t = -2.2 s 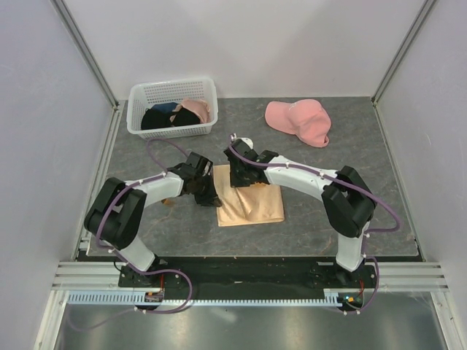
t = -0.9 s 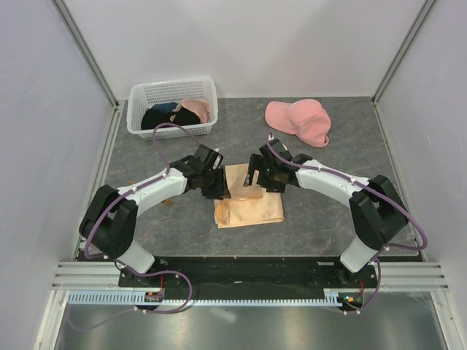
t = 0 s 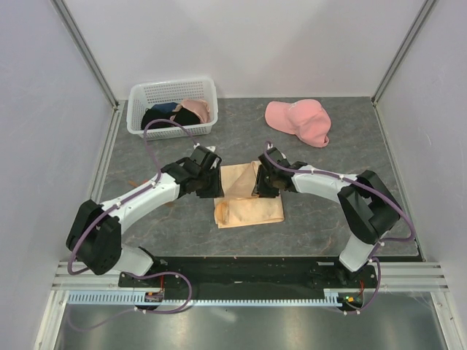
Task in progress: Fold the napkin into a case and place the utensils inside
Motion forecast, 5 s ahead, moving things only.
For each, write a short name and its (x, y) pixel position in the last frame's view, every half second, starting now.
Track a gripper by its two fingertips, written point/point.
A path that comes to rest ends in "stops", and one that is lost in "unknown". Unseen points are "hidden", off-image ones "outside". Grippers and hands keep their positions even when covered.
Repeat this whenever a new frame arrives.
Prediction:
robot's left gripper: (217, 195)/(223, 195) (205, 188)/(211, 186) (220, 199)/(225, 198) (222, 197)/(229, 196) (210, 214)/(218, 212) (211, 221)/(218, 219) (215, 221)/(218, 220) (217, 221)/(218, 221) (222, 219)/(222, 219) (223, 225)/(223, 225) (222, 228)/(223, 228)
robot's right gripper: (253, 194)/(259, 195) (219, 168)/(222, 169) (242, 182)/(251, 184) (269, 206)/(275, 206) (271, 203)/(288, 203) (275, 207)/(288, 207) (275, 209)/(286, 209) (275, 209)/(286, 209) (276, 212)/(284, 212) (281, 213)/(285, 213) (283, 213)/(285, 213)

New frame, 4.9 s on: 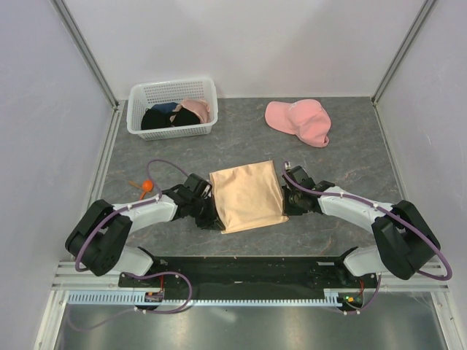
robot's left gripper: (224, 228)/(224, 228) (212, 210)/(216, 209) (223, 185)/(223, 185) (209, 180)/(209, 180) (206, 177)/(211, 174) (209, 178)/(213, 177) (211, 178)/(211, 178) (207, 179)/(211, 178) (212, 174)/(212, 174) (214, 179)/(214, 179) (217, 175)/(217, 175)
robot's right gripper: (284, 213)/(284, 213) (282, 213)/(290, 213) (285, 213)/(287, 213) (279, 213)/(287, 213) (272, 198)/(290, 196) (237, 210)/(249, 208) (221, 223)/(226, 221) (218, 225)/(225, 224) (263, 198)/(267, 198) (282, 215)/(283, 215) (281, 211)/(282, 211)

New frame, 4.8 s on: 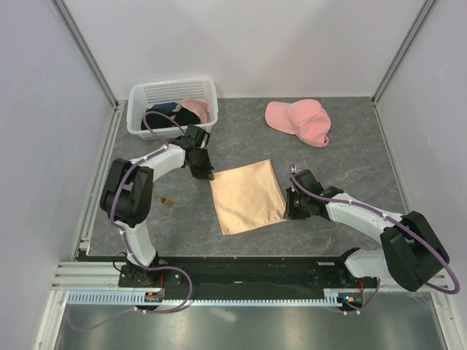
peach cloth napkin: (247, 198) (248, 198) (248, 197) (248, 197) (254, 206) (254, 206) (253, 207) (251, 209) stops
robot's left gripper: (213, 178)/(213, 178) (231, 194)/(231, 194) (224, 206)/(224, 206) (238, 219)/(238, 219) (258, 228)/(258, 228) (215, 227)/(226, 226) (214, 236)/(223, 235) (216, 240)/(219, 239) stops
robot's right gripper: (284, 217)/(285, 217) (277, 208)/(277, 208) (277, 208)/(277, 208) (277, 186)/(277, 186) (273, 174)/(278, 174) (284, 216)/(294, 217) (286, 224)/(296, 226) (287, 228)/(294, 230) (286, 229)/(289, 230) stops

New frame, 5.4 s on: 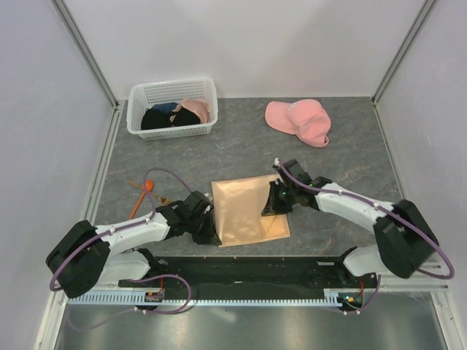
robot's left gripper: (220, 243)/(220, 243) (219, 243)/(219, 243) (219, 243)/(219, 243) (219, 243)/(219, 243) (208, 242)/(213, 241) (216, 230)/(219, 229) (217, 233)/(219, 233) (216, 234)/(218, 233) (216, 235)/(218, 234) (215, 233)/(218, 232) (213, 239)/(215, 239)
robot's right gripper: (263, 214)/(263, 214) (222, 189)/(222, 189) (216, 184)/(216, 184) (217, 182)/(217, 182) (216, 178)/(218, 179) (240, 166)/(245, 167) (260, 177)/(260, 177) (265, 182)/(265, 182) (268, 182)/(268, 182) (268, 178)/(270, 178) (270, 178)/(273, 178)

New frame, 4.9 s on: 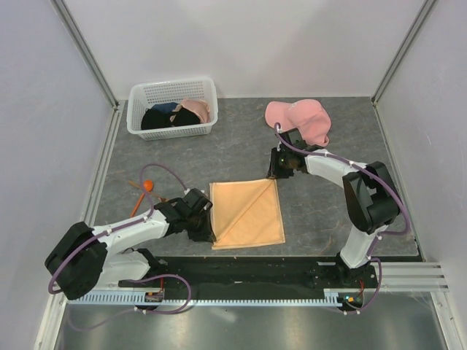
peach cloth napkin: (246, 214) (248, 214) (248, 214) (248, 215) (249, 214) (249, 213) (250, 211) (250, 208) (251, 205) stops
robot's left gripper: (213, 239)/(215, 239) (213, 239)/(215, 239) (215, 238)/(217, 238) (212, 242)/(217, 241) (207, 200)/(217, 197) (208, 194)/(217, 191) (213, 192)/(216, 191) (212, 188)/(218, 186) (192, 190)/(199, 186) (190, 195)/(197, 191) (189, 195)/(196, 191)
robot's right gripper: (269, 177)/(271, 177) (271, 179)/(274, 179) (268, 173)/(273, 173) (267, 182)/(272, 182) (260, 174)/(272, 174) (267, 213)/(269, 213) (270, 212)/(271, 212) (271, 197)/(274, 196) (220, 217)/(229, 213) (221, 228)/(228, 223) (222, 230)/(229, 226)

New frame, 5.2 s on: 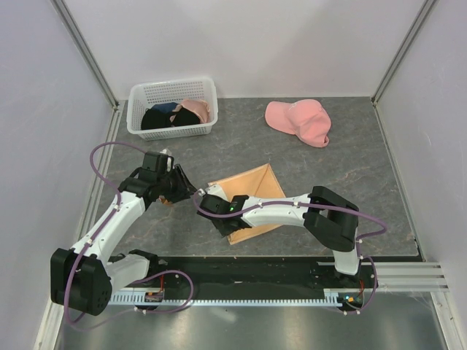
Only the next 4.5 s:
peach cloth napkin: (251, 204) (251, 204) (251, 205) (251, 205) (252, 204) (250, 203) (235, 199) (209, 196) (203, 206) (226, 211)
robot's left gripper: (190, 195)/(197, 191) (189, 195)/(196, 191) (189, 197)/(197, 192) (203, 199)/(211, 194) (210, 201)/(218, 196) (217, 195)/(219, 193) (215, 189)/(215, 189) (173, 159)/(173, 159) (219, 178)/(219, 178) (252, 183)/(252, 183)
robot's right gripper: (224, 230)/(231, 226) (225, 230)/(232, 226) (227, 229)/(228, 229) (230, 228)/(230, 228) (232, 223)/(232, 223) (233, 224)/(233, 224) (231, 221)/(231, 221) (168, 209)/(168, 209) (221, 224)/(221, 224) (251, 226)/(251, 226)

